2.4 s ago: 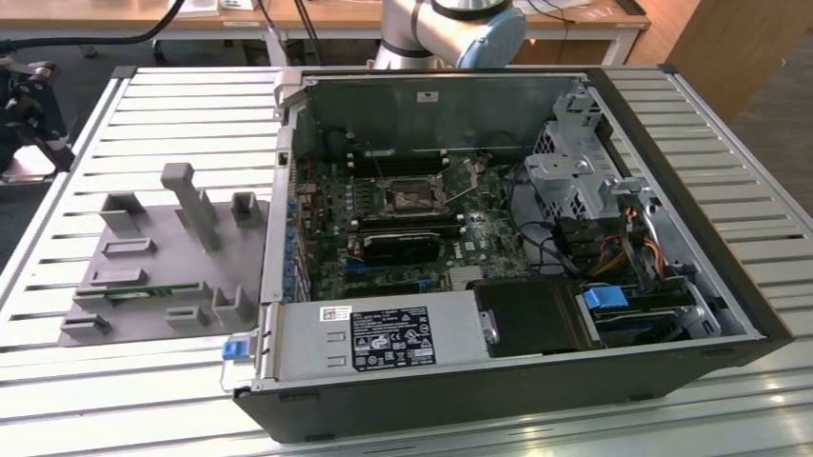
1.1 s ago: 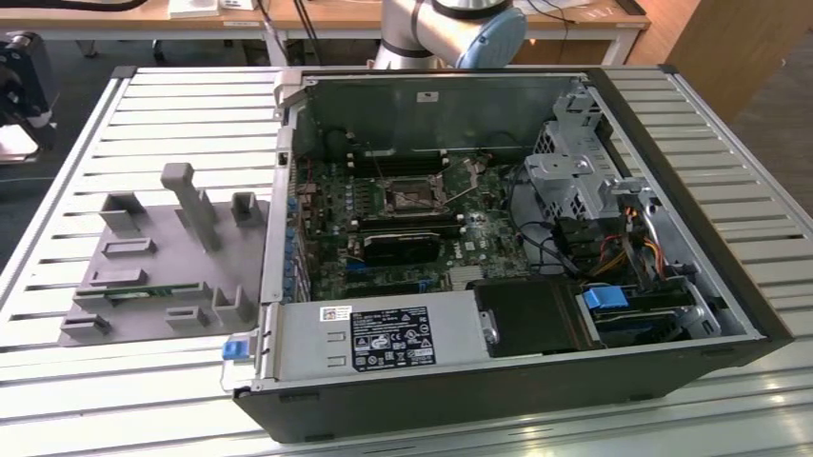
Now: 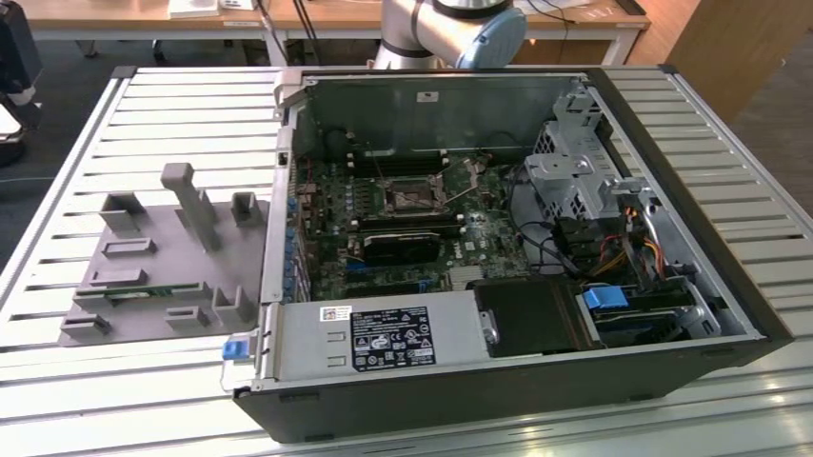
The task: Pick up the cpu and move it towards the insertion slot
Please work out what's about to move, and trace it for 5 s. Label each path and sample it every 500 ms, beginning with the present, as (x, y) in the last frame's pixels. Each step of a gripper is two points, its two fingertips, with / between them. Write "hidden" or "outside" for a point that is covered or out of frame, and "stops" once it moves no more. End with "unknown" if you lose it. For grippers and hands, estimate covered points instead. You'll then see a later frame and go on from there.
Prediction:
silver square CPU: (0, 123) (0, 116) (0, 108) hidden hidden (0, 96) (5, 96) (13, 96) (30, 96) (48, 95) (67, 95)
black two-finger gripper: (0, 129)/(29, 123) (0, 122)/(23, 115) (0, 114)/(18, 107) (0, 107)/(13, 100) (0, 103)/(14, 98) (0, 102)/(21, 97) (0, 102)/(34, 96) (0, 102)/(50, 96) (4, 102)/(67, 96) (14, 101)/(85, 96) (34, 101)/(104, 96)

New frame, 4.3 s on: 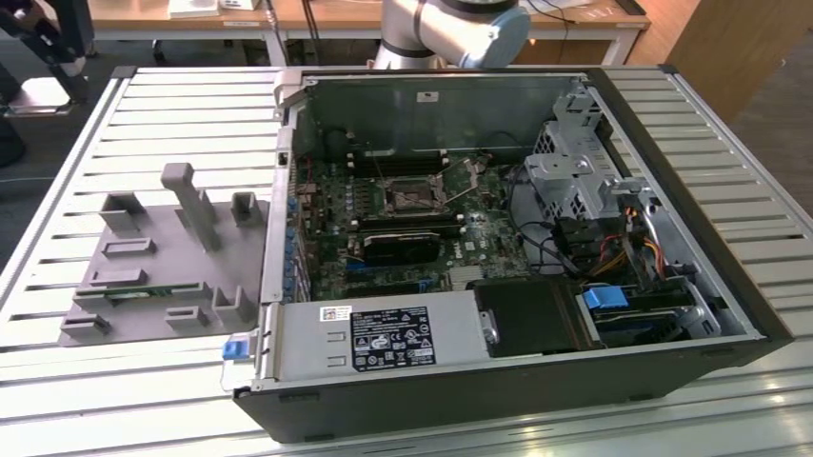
silver square CPU: (41, 95) (60, 95) (79, 94) (98, 94) (118, 94) (138, 93) (161, 93) (183, 92) (205, 92) (228, 91) (250, 91)
black two-finger gripper: (6, 102)/(77, 96) (26, 101)/(96, 96) (46, 101)/(115, 96) (66, 100)/(133, 96) (86, 100)/(153, 96) (107, 99)/(174, 95) (130, 99)/(195, 95) (153, 99)/(217, 95) (176, 98)/(239, 94) (198, 98)/(261, 94) (221, 98)/(283, 94)

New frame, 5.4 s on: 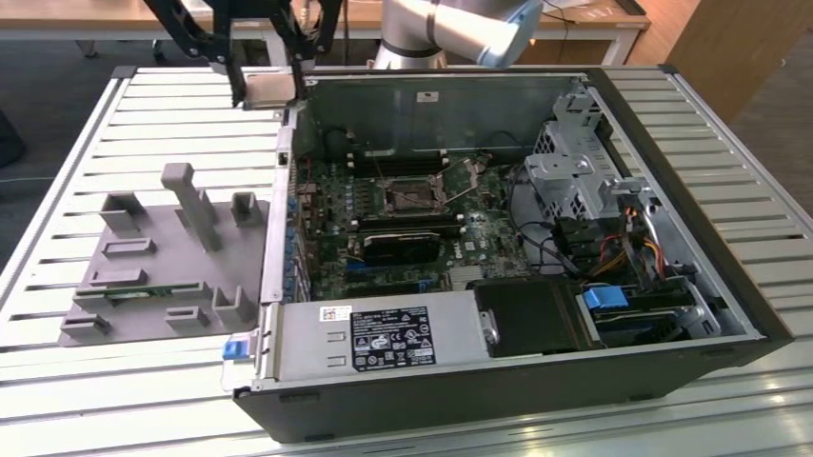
silver square CPU: (268, 90) (289, 89) (310, 89) (329, 89) (352, 89) (372, 89) (386, 91) (393, 90) (396, 87) (400, 84) (403, 81)
black two-finger gripper: (239, 98)/(300, 94) (259, 97)/(320, 93) (279, 96)/(340, 93) (300, 96)/(361, 93) (322, 96)/(382, 93) (343, 95)/(403, 93) (358, 96)/(415, 95) (366, 95)/(422, 93) (370, 92)/(424, 91) (374, 89)/(426, 88) (378, 86)/(429, 85)

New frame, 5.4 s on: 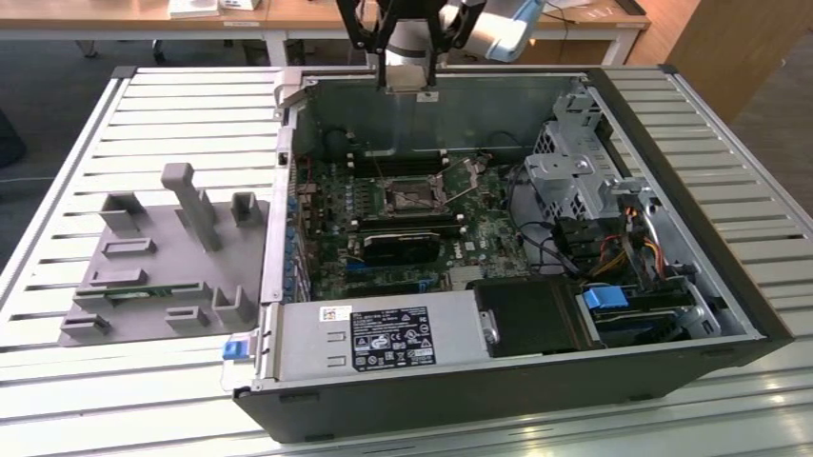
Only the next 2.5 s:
silver square CPU: (405, 79) (410, 79) (415, 80) (423, 81) (429, 81) (431, 82)
black two-finger gripper: (381, 84)/(431, 83) (387, 84)/(436, 83) (393, 85)/(440, 84) (400, 86)/(447, 85) (406, 86)/(453, 86) (408, 87)/(454, 86)

